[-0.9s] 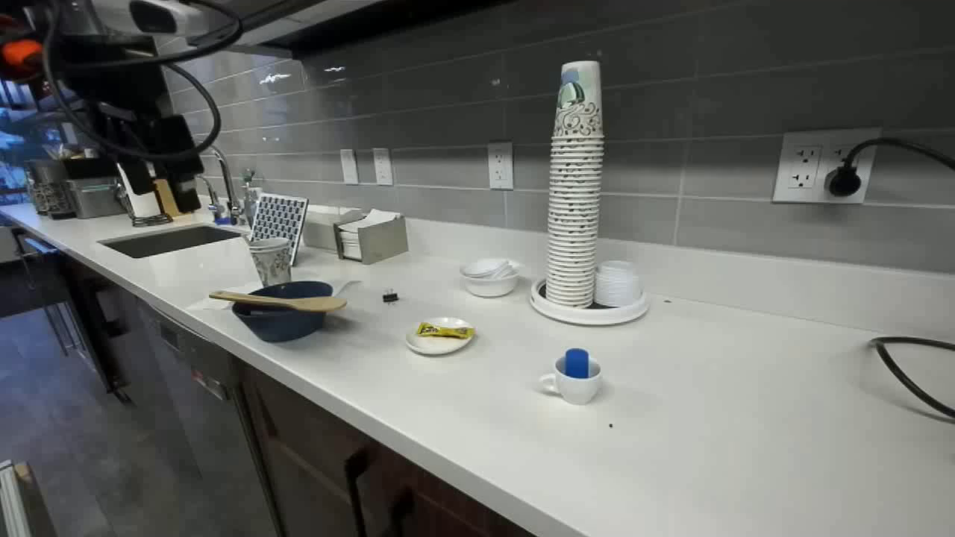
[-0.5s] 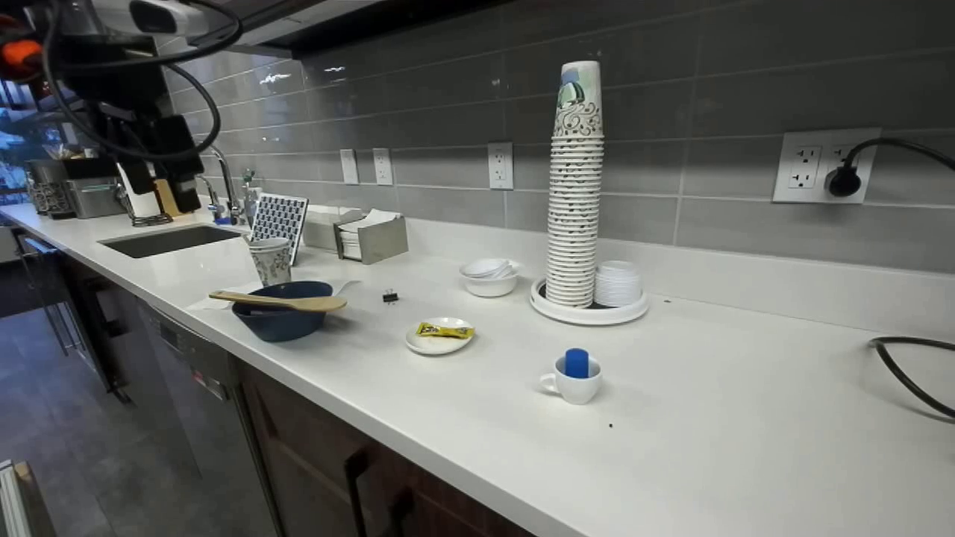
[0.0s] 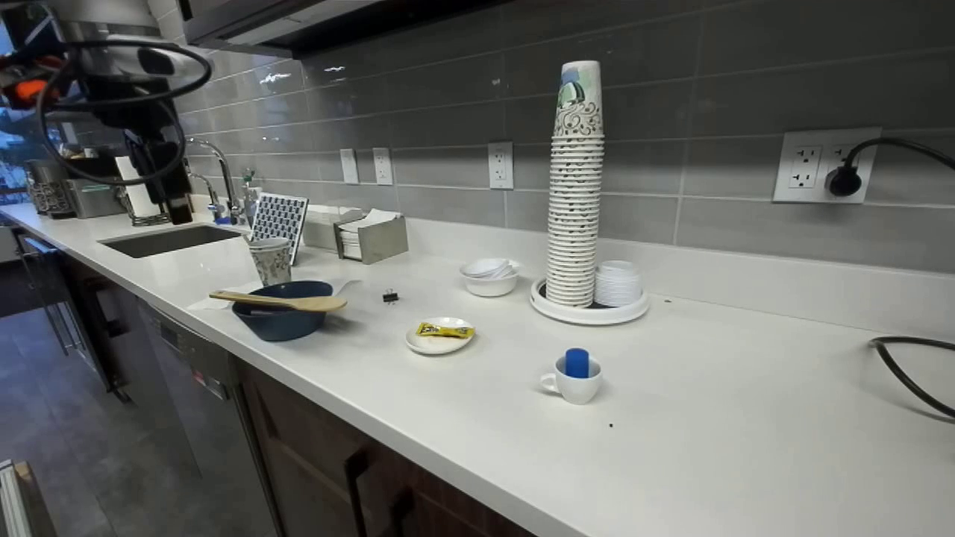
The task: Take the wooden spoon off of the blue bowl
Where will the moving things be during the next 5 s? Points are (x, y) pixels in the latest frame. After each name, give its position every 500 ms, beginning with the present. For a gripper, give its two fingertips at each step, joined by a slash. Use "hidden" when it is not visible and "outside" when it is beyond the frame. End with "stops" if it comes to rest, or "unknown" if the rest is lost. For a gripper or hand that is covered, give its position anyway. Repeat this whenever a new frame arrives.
wooden spoon: (281, 301) (281, 301) (281, 301) (281, 301) (281, 301) (281, 301) (281, 301) (284, 295) (294, 275) (304, 255) (316, 243)
gripper: (183, 221)/(164, 203) (204, 240)/(197, 225) (202, 250)/(210, 237) (218, 281)/(243, 268) (244, 295)/(277, 278) (249, 300)/(284, 284) (248, 301)/(280, 285) (256, 311)/(278, 300) (269, 310)/(277, 305) (285, 276)/(294, 272) (305, 252)/(314, 249)

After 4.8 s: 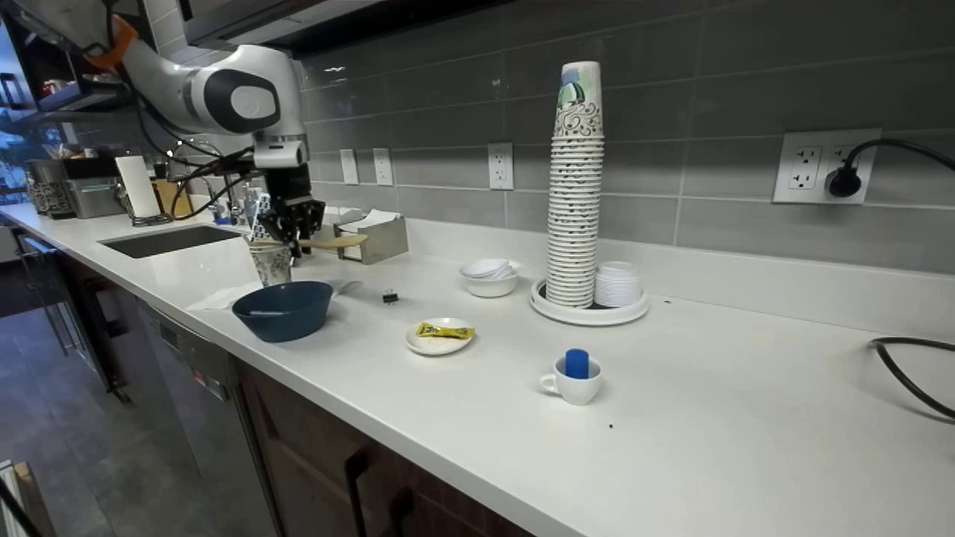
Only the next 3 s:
wooden spoon: (310, 243) (325, 242) (379, 281) (408, 306) (433, 324) (451, 340) (457, 352)
gripper: (298, 257)/(307, 253) (308, 253)/(317, 250) (365, 287)/(376, 285) (380, 307)/(392, 304) (415, 340)/(427, 338) (433, 330)/(445, 329) (419, 322)/(455, 318)

